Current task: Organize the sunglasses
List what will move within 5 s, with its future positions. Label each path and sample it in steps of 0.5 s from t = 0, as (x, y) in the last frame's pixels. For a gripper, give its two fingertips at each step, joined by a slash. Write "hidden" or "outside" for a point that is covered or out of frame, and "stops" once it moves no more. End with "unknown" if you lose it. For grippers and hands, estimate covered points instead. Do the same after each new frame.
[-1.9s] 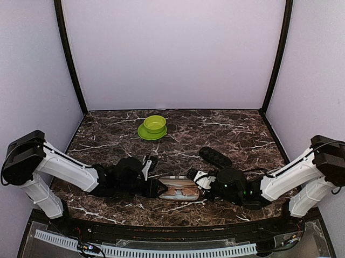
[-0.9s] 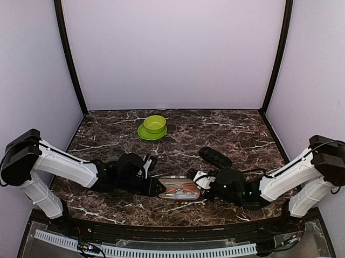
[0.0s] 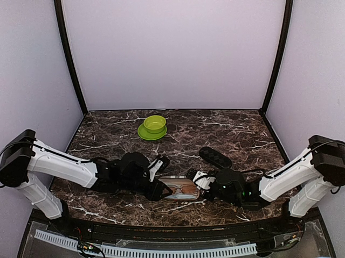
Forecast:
robot's left gripper: (165, 187)/(171, 192) (180, 187)/(184, 199) (184, 183)/(185, 202) (183, 189)/(181, 208) (182, 188)/(181, 207) (183, 185)/(182, 205) (183, 185)/(183, 204) (183, 184)/(184, 203) (184, 186)/(184, 202) stops

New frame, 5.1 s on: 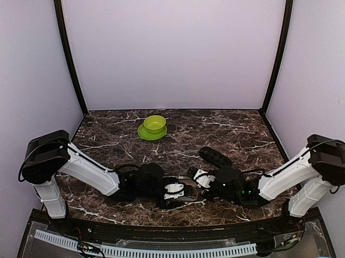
brown plaid glasses case: (177, 189) (177, 189) (177, 189) (177, 190) (177, 190) (177, 190) (176, 191) (174, 187) (173, 179) stops
pink-tinted sunglasses: (177, 192) (177, 192) (178, 192) (178, 193) (178, 193) (178, 194) (177, 195) (175, 192) (174, 184) (177, 182) (176, 182)
robot's left gripper: (183, 187)/(183, 203) (178, 185)/(178, 205) (155, 166)/(162, 193) (156, 163)/(163, 178) (158, 174)/(162, 186) (162, 179)/(164, 185) (163, 181)/(164, 183) (159, 180)/(160, 182) (157, 170)/(158, 172) (161, 168)/(162, 170) (157, 167)/(158, 169)
robot's right gripper: (193, 180)/(194, 178) (193, 180)/(194, 178) (193, 179)/(194, 177) (192, 178)/(193, 176) (192, 178)/(193, 176) (192, 178)/(193, 176) (192, 178)/(193, 175) (190, 178)/(193, 172) (189, 173)/(197, 162) (190, 168)/(198, 166) (196, 176)/(202, 176)

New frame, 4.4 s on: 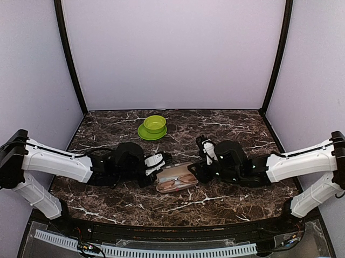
brown plaid glasses case: (176, 177) (175, 178) (175, 178) (174, 181) (175, 183) (176, 183) (177, 185) (177, 188) stops
pink-tinted sunglasses: (177, 182) (176, 182) (176, 182) (176, 184) (177, 185) (177, 186) (178, 188) (178, 190) stops
robot's left gripper: (160, 168)/(161, 170) (158, 167)/(158, 169) (158, 167)/(159, 169) (159, 171)/(160, 173) (160, 172)/(161, 174) (161, 172)/(161, 174) (162, 175)/(163, 177) (166, 176)/(168, 181) (166, 178)/(170, 187) (165, 179)/(170, 190) (171, 177)/(178, 191)
robot's right gripper: (189, 167)/(197, 164) (196, 174)/(202, 174) (197, 177)/(202, 178) (196, 180)/(201, 181) (195, 182)/(200, 183) (196, 184)/(199, 185) (197, 187)/(199, 188) stops

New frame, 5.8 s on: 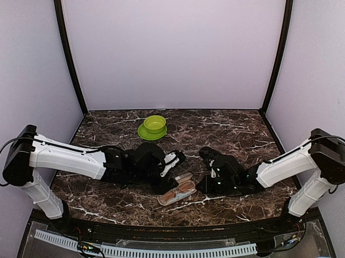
brown plaid glasses case: (176, 190) (176, 190) (176, 191) (176, 192) (175, 194) (173, 195) (172, 195) (172, 195) (172, 195) (173, 196) (175, 197)
robot's left gripper: (169, 174)/(177, 184) (171, 182)/(174, 186) (171, 183)/(174, 187) (173, 187)/(176, 190) (178, 191)/(181, 196) (181, 218)/(184, 225) (175, 192)/(185, 209) (166, 184)/(182, 201) (167, 193)/(178, 205) stops
robot's right gripper: (196, 187)/(197, 187) (196, 188)/(197, 188) (196, 187)/(197, 187) (195, 186)/(196, 187) (195, 186)/(196, 186) (193, 191)/(194, 191) (197, 180)/(202, 181) (195, 183)/(205, 182) (193, 184)/(202, 184) (194, 187)/(203, 187) (191, 184)/(200, 185)

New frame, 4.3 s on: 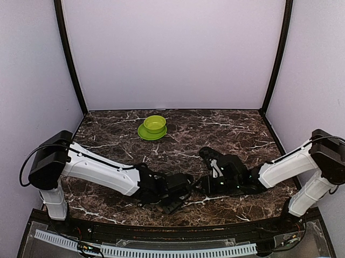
brown plaid glasses case: (172, 196) (174, 197) (176, 198) (176, 199) (176, 200) (177, 201) (176, 200) (175, 200) (174, 202) (178, 199) (184, 189)
robot's left gripper: (167, 193)/(178, 206) (169, 193)/(178, 206) (169, 194)/(178, 207) (168, 194)/(177, 208) (167, 196)/(179, 215) (165, 196)/(177, 215) (164, 196)/(176, 213) (164, 200)/(175, 215) (163, 201)/(174, 215) (165, 200)/(175, 214) (171, 189)/(181, 200)
robot's right gripper: (193, 186)/(202, 187) (196, 183)/(204, 184) (186, 190)/(192, 193) (186, 191)/(189, 193) (186, 190)/(191, 192) (187, 190)/(194, 192) (183, 192)/(191, 193) (180, 192)/(190, 191) (182, 194)/(193, 192) (189, 186)/(199, 186) (201, 174)/(211, 175)

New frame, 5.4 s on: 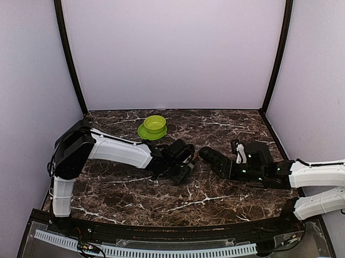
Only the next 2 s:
robot's left gripper: (176, 168)/(187, 176) (168, 165)/(185, 178) (143, 142)/(163, 152) (94, 132)/(116, 135) (91, 133)/(113, 136)
robot's right gripper: (212, 167)/(223, 169) (213, 170)/(227, 172) (219, 152)/(240, 152) (242, 130)/(265, 130) (243, 131)/(266, 132)

